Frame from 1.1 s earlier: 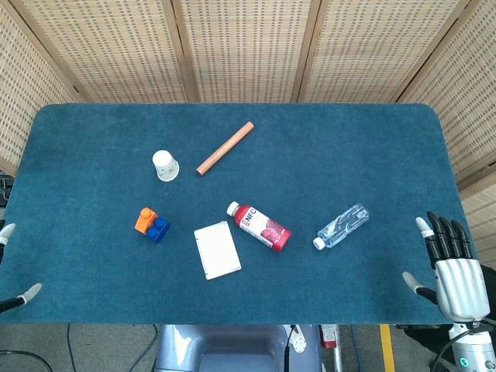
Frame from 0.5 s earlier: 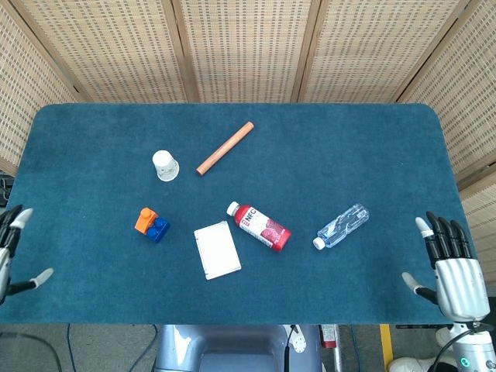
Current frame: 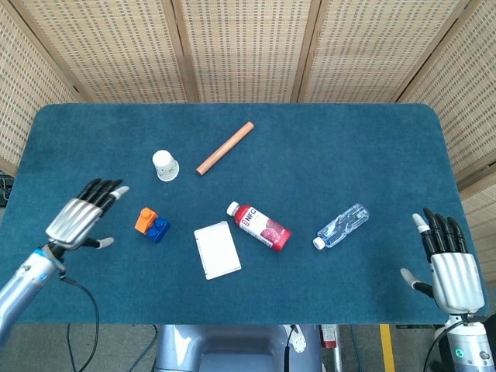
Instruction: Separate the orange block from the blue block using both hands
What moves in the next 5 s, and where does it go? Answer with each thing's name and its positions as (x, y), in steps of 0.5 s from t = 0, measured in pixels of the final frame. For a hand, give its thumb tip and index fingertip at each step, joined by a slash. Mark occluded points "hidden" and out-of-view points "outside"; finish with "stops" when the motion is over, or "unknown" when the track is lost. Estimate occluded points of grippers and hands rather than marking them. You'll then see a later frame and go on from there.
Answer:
orange block: (146, 220) (146, 220) (146, 220) (146, 219) (141, 209) (142, 193) (181, 187) (220, 191) (238, 195) (241, 197) (241, 197)
blue block: (157, 229) (157, 229) (157, 229) (157, 227) (155, 216) (163, 197) (197, 187) (235, 190) (253, 194) stops
left robot hand: (113, 239)/(128, 188) (135, 236)/(159, 191) (140, 234)/(160, 198) (141, 232)/(154, 205) (139, 223)/(146, 196) (147, 210)/(146, 179) (184, 202)/(183, 171) (221, 205)/(221, 176) (238, 208)/(239, 180) stops
right robot hand: (401, 270)/(414, 215) (403, 268)/(415, 213) (402, 267)/(415, 212) (402, 267)/(415, 212) (401, 267)/(414, 212) (390, 262)/(397, 207) (355, 240)/(348, 186) (311, 221)/(295, 169) (282, 213)/(265, 169) (269, 212)/(257, 181) (267, 213)/(252, 182)

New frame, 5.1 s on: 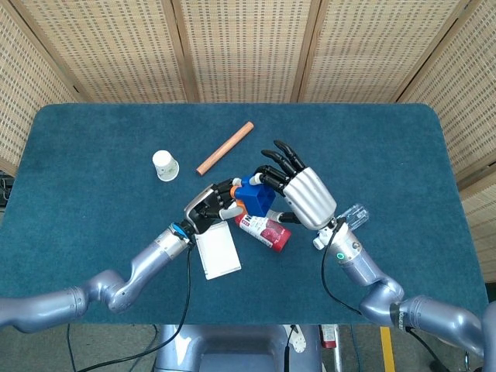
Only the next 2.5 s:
orange block: (241, 197) (219, 179) (175, 177) (137, 190) (128, 215) (136, 241)
blue block: (256, 196) (267, 188) (295, 196) (306, 198) (302, 194) (298, 194)
left robot hand: (242, 210)/(242, 183) (217, 193)/(217, 166) (175, 192)/(175, 163) (135, 206)/(135, 165) (103, 218)/(95, 165) (81, 226)/(64, 166)
right robot hand: (267, 213)/(251, 182) (277, 206)/(264, 174) (303, 211)/(290, 181) (319, 218)/(300, 178) (347, 228)/(334, 179) (380, 240)/(381, 187)

